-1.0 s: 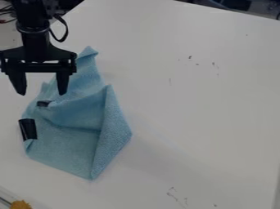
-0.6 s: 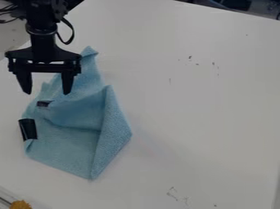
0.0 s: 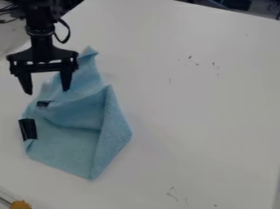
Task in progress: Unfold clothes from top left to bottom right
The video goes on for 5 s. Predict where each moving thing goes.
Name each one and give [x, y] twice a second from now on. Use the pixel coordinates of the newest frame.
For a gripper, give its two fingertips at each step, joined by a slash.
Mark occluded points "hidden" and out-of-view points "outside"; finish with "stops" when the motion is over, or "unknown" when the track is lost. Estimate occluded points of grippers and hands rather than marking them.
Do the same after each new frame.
light blue cloth: [78, 121] [78, 121] [77, 121] [77, 121] [77, 121] [77, 121] [78, 121] [79, 120] [82, 118] [88, 114] [94, 109]
black robot gripper: [30, 94]/[66, 91] [22, 108]/[50, 104] [31, 105]/[39, 104] [34, 94]/[49, 93] [27, 102]/[55, 98] [25, 111]/[54, 105] [34, 105]/[49, 102] [53, 87]/[62, 86] [93, 73]/[100, 72] [122, 76]/[129, 75] [151, 79]/[157, 78]

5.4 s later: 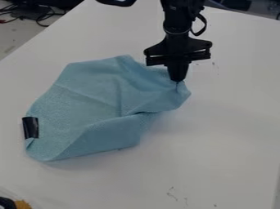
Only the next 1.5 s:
light blue cloth: [99, 106] [104, 104] [110, 105] [116, 113]
black robot gripper: [175, 81]/[180, 81] [183, 81]/[187, 81] [188, 78]/[192, 78] [184, 75]/[197, 77]

